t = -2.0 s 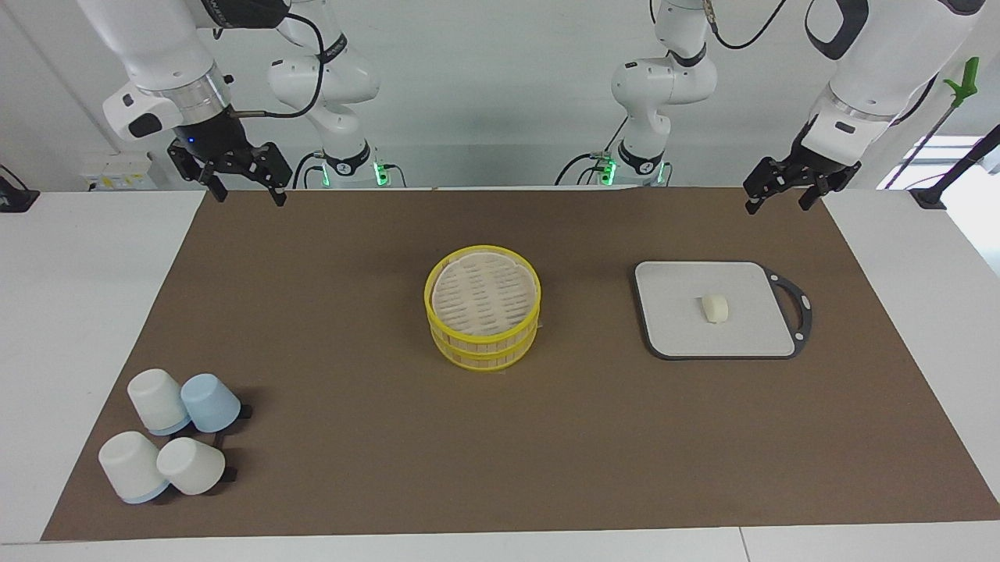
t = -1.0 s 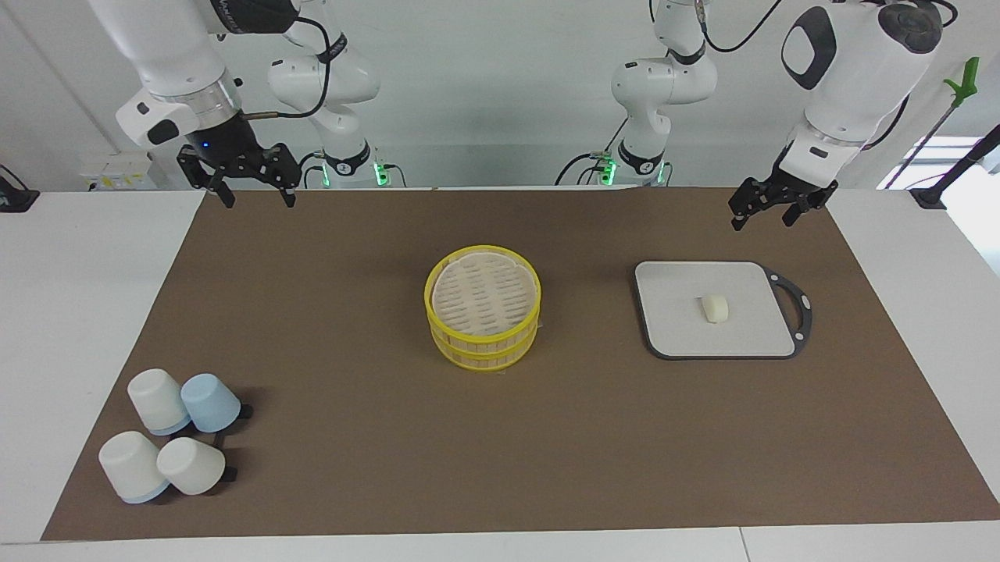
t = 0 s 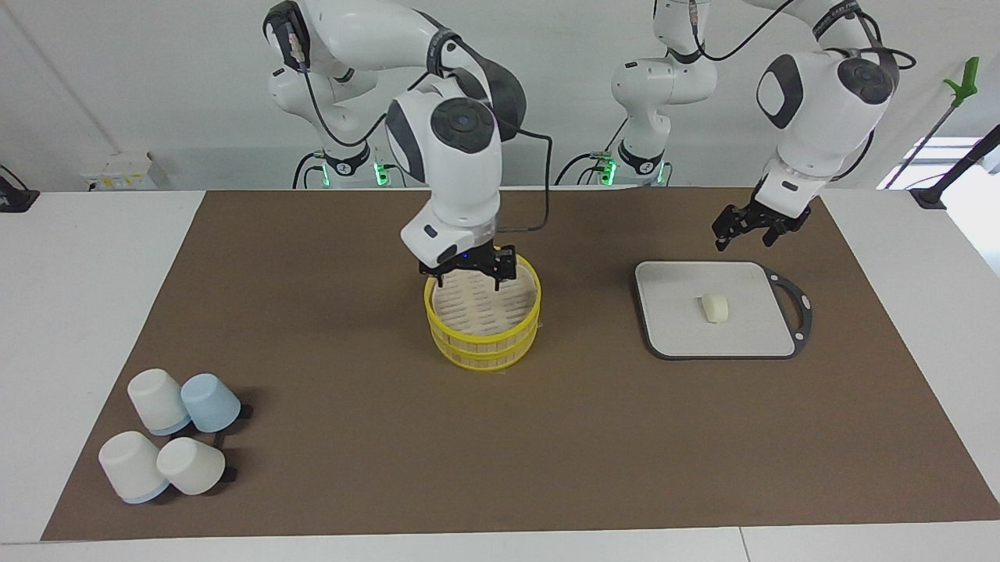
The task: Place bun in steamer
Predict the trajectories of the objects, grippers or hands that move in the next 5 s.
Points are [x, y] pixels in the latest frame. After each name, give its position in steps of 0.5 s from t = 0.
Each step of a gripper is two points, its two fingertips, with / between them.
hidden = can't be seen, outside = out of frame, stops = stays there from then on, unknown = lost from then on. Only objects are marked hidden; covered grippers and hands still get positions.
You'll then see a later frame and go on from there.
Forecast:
yellow-rimmed steamer lid: [483, 297] [483, 297] [483, 297] [483, 297] [467, 296] [387, 304] [277, 321] [239, 329] [243, 328] [309, 314] [427, 293]
small white bun: [714, 309] [714, 309] [714, 309] [717, 311] [721, 309] [706, 295] [571, 295] [505, 309] [492, 314] stops
robot's left gripper: [709, 275]/[749, 270] [699, 304]/[736, 299] [702, 308]/[730, 304] [708, 312]/[720, 310] [715, 311]/[727, 309] [704, 291]/[716, 288] [544, 286]/[556, 283] [491, 314]/[502, 311] [477, 317]/[503, 310] [547, 302]/[588, 288] [698, 259]/[744, 248]
robot's right gripper: [496, 294]/[543, 299] [515, 297]/[561, 299] [519, 295]/[551, 296] [531, 293]/[542, 293] [533, 293]/[537, 293] [451, 298]/[455, 298] [337, 298]/[342, 298] [296, 302]/[301, 301] [311, 298]/[316, 297] [358, 300]/[363, 299] [515, 292]/[520, 291]

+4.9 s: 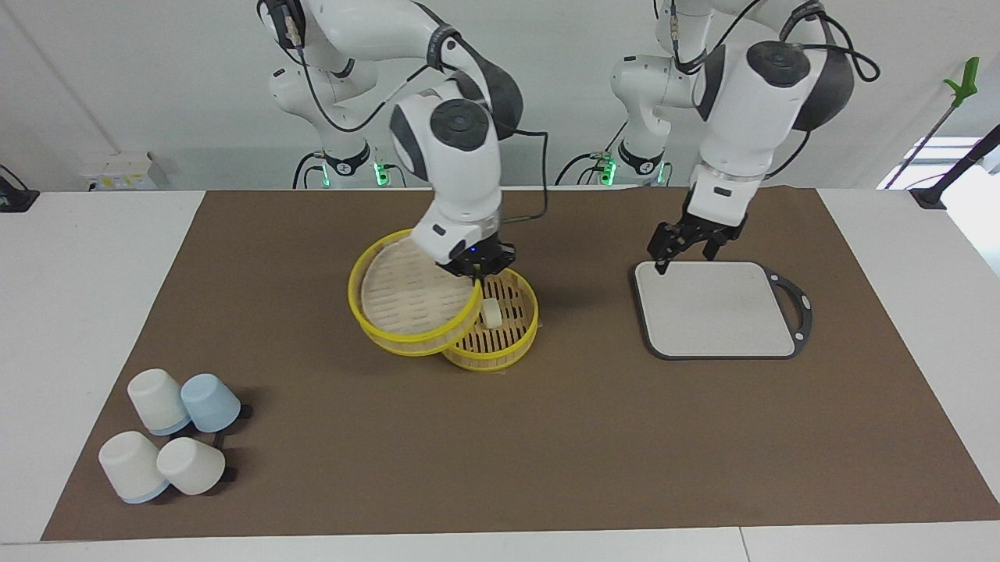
yellow-rimmed steamer lid: [416, 292] [454, 297] [482, 302] stops
robot's left gripper: [666, 270]/[710, 257] [736, 224]/[785, 219] [732, 212]/[782, 207] stops
robot's right gripper: [480, 284]/[484, 284] [535, 307]/[539, 307] [537, 305]/[541, 305] [538, 303]/[542, 303] [537, 300]/[541, 300] [536, 300]/[540, 300] [527, 296]/[550, 298] [415, 296]/[466, 302] [289, 248]/[344, 253] [228, 204]/[285, 206] [236, 197]/[290, 198]

